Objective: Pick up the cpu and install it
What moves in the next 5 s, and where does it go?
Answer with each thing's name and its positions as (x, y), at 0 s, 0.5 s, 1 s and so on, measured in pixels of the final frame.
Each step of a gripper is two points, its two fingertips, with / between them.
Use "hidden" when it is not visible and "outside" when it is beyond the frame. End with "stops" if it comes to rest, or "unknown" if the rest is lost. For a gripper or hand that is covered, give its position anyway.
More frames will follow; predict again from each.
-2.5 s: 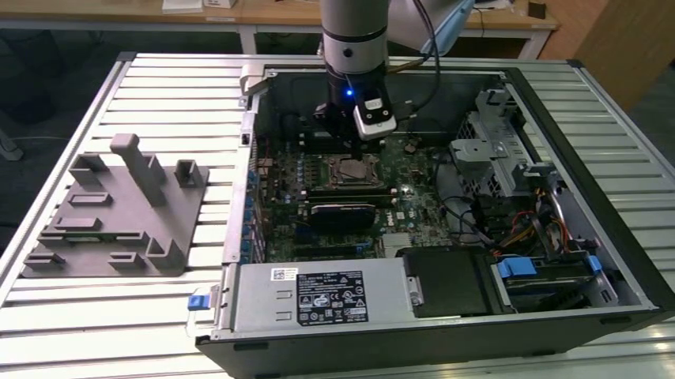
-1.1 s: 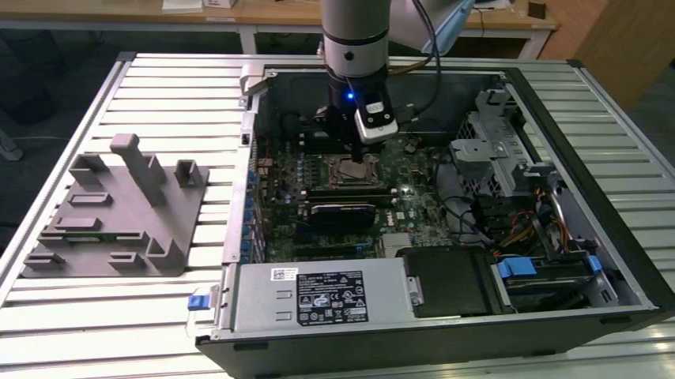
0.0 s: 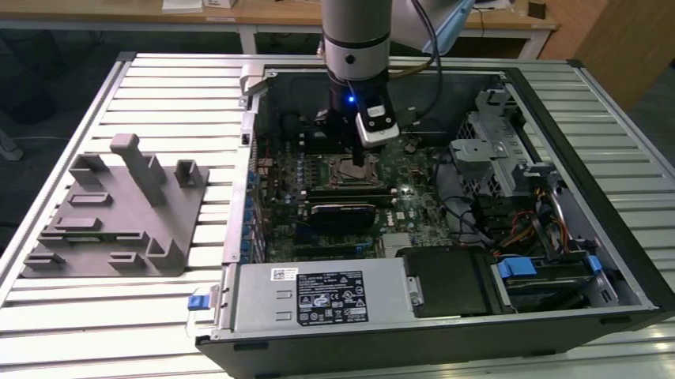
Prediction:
gripper: (358, 162)/(358, 162) (359, 164)/(358, 164) (359, 167)/(359, 166) (359, 172)/(359, 172) (360, 175)/(359, 175) (359, 176)/(359, 176) stops

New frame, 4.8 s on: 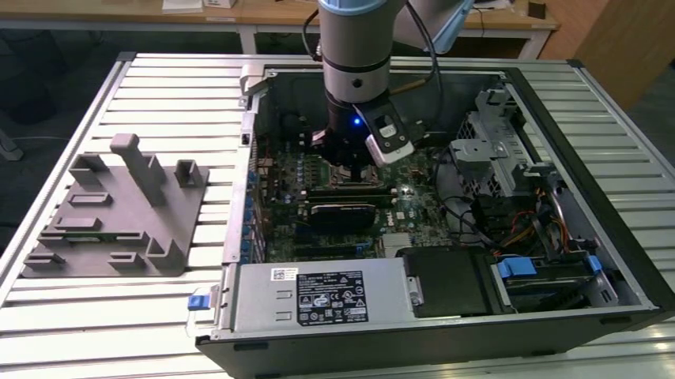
gripper: (355, 178)/(354, 178) (355, 178)/(354, 178) (349, 179)/(349, 179) (345, 180)/(344, 180) (345, 180)/(344, 180) (342, 181)/(342, 181) (341, 182)/(340, 182) (340, 182)/(340, 182) (338, 185)/(338, 185) stops

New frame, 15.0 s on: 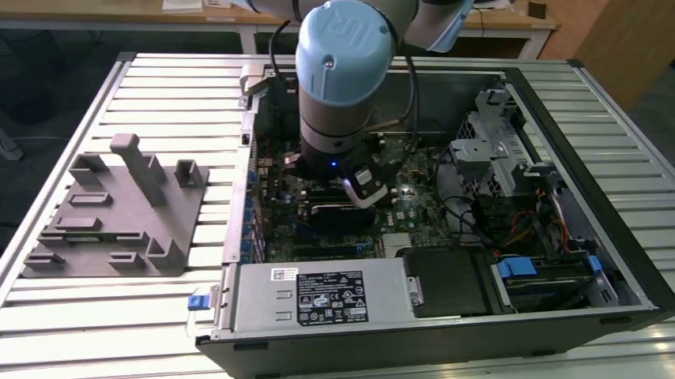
gripper: (324, 181)/(324, 181) (325, 175)/(324, 175) (325, 174)/(324, 174) (328, 177)/(328, 177) (333, 176)/(332, 176) (334, 172)/(334, 172) (339, 170)/(339, 170) (345, 168)/(344, 168) (351, 168)/(350, 168) stops

